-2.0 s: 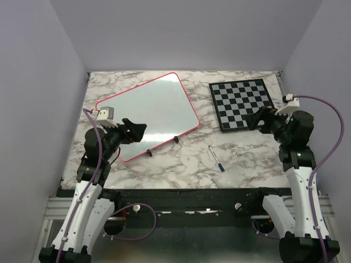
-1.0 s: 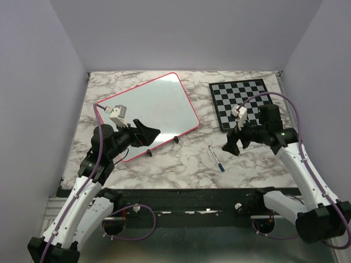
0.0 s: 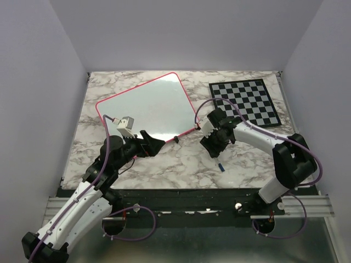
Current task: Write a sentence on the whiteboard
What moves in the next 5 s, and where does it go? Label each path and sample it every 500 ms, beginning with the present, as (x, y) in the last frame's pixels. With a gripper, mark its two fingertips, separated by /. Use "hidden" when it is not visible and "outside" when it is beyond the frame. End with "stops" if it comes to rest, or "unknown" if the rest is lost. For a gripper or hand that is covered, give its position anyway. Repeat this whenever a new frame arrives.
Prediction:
white marker: (216, 157) (216, 157) (218, 152) (225, 134) (224, 129) (224, 129) (219, 132) (209, 146) (209, 148) stops
blue marker cap: (222, 167) (222, 167) (227, 160) (228, 142) (225, 142) hidden hidden hidden hidden hidden hidden
robot's left gripper: (151, 141)/(164, 141) (151, 140)/(164, 141) (162, 142)/(174, 144) (197, 145)/(208, 148) (218, 138)/(229, 140) (225, 141)/(229, 142) (218, 145)/(219, 145) (198, 155)/(199, 156) (200, 157)/(200, 158) (202, 157)/(202, 158) (202, 157)/(203, 158)
robot's right gripper: (212, 156)/(218, 148) (214, 156)/(217, 152) (216, 152)/(217, 152) (222, 127)/(223, 126) (223, 125)/(224, 125) (223, 125)/(224, 125) (223, 131)/(229, 123) (223, 150)/(221, 134) (214, 160)/(211, 149) (211, 154)/(209, 147) (210, 153)/(209, 148)

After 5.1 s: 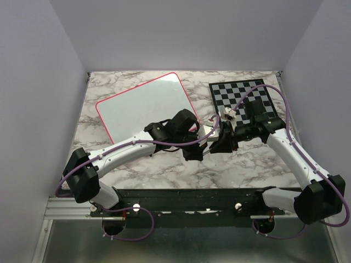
robot's left gripper: (202, 157)/(203, 158) (200, 156)/(201, 157) (199, 156)/(199, 157) (199, 156)/(199, 157) (190, 141)/(196, 158) (188, 139)/(194, 155) (202, 146)/(204, 158) (204, 152)/(204, 153) (202, 148)/(202, 148) (199, 155)/(199, 155) (201, 154)/(201, 154)
robot's right gripper: (210, 152)/(209, 148) (210, 155)/(208, 148) (209, 154)/(208, 149) (209, 152)/(208, 150) (212, 155)/(211, 154) (214, 152)/(213, 150) (213, 151)/(213, 149) (214, 150)/(213, 148) (216, 160)/(213, 145) (214, 161)/(210, 150) (210, 158)/(209, 153)

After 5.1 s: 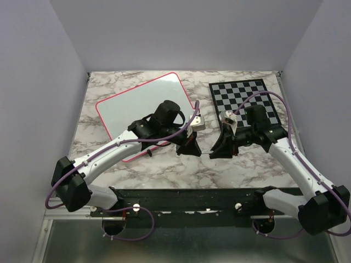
white marker: (210, 153) (209, 153) (209, 154) (215, 149) (225, 142) (235, 135) (237, 133) (236, 133) (233, 136) (231, 139) (231, 140)
robot's left gripper: (201, 154)/(201, 154) (201, 154)/(201, 154) (201, 154)/(201, 154) (176, 150)/(176, 150) (196, 164)/(196, 164) (196, 158)/(196, 158) (186, 157)/(194, 160) (128, 113)/(145, 114) (104, 127)/(118, 121) (103, 128)/(116, 122) (112, 121)/(117, 119)
robot's right gripper: (210, 157)/(209, 153) (209, 157)/(208, 154) (209, 155)/(209, 154) (217, 156)/(217, 154) (236, 136)/(237, 135) (236, 135)/(237, 134) (237, 135)/(238, 134) (235, 136)/(236, 135) (234, 138)/(234, 137) (232, 141)/(233, 140) (232, 142)/(232, 141)

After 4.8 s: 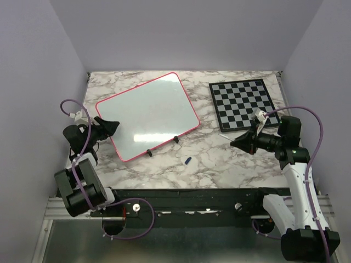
pink-framed whiteboard: (148, 116) (149, 115) (150, 114) (151, 106) (165, 103) (184, 120) (204, 131) (211, 134) (217, 135) stops
white marker: (231, 140) (231, 140) (231, 140) (231, 140) (233, 134) (233, 134) (232, 136) (230, 137) (225, 136) (222, 134) (222, 134)
robot's left gripper: (109, 124)/(117, 121) (114, 118)/(117, 117) (117, 114)/(117, 114) (119, 104)/(119, 104) (134, 98)/(134, 98) (152, 115)/(152, 115) (174, 128)/(174, 128) (180, 133)/(180, 133) (186, 137)/(186, 137) stops
robot's right gripper: (232, 141)/(232, 141) (232, 142)/(232, 141) (231, 142)/(232, 141) (231, 141)/(232, 141) (233, 138)/(234, 137) (235, 136)/(235, 135) (232, 139)/(233, 138) (230, 140)/(231, 139) (225, 139)/(225, 137) stops

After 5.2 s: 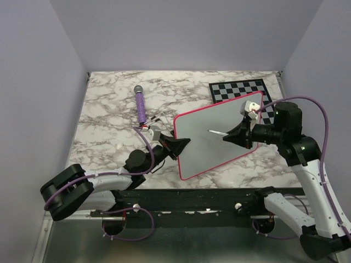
white marker: (223, 134) (221, 135) (218, 136) (217, 136) (217, 133) (216, 128) (214, 125) (212, 126) stops
robot's right gripper: (224, 136)/(224, 135) (218, 140)/(218, 139) (218, 138)/(218, 137) (217, 139)/(218, 137) (217, 135)/(218, 133) (216, 130)/(216, 129) (214, 127)/(214, 126) (213, 128)/(214, 127) (211, 127)/(212, 126) stops

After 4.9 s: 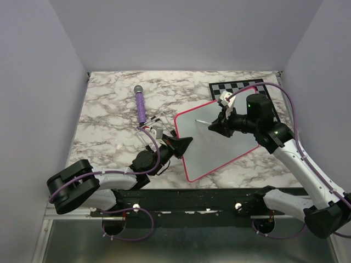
white marker: (210, 124) (212, 130) (212, 124) (214, 122) (212, 131) (212, 131) (212, 131) (212, 133) (214, 135) (214, 130) (214, 130)
robot's right gripper: (209, 126)/(210, 125) (211, 132)/(212, 131) (213, 125)/(213, 124) (214, 124)/(215, 123) (211, 133)/(212, 132) (211, 133)/(212, 132) (211, 132)/(211, 130) (211, 134)/(212, 133) (213, 138)/(213, 136) (214, 132)/(215, 130) (213, 131)/(214, 130)

